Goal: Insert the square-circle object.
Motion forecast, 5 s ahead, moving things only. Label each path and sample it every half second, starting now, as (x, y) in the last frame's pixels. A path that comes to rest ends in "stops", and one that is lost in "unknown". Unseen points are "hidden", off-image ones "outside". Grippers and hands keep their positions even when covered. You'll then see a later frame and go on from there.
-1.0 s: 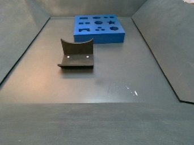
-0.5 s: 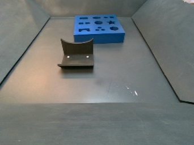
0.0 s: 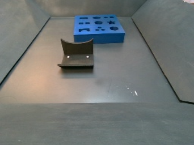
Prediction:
red two-pronged square-circle peg: hidden hidden hidden hidden hidden (106, 1) (106, 1) (107, 3) (108, 5) (111, 7) (112, 10)

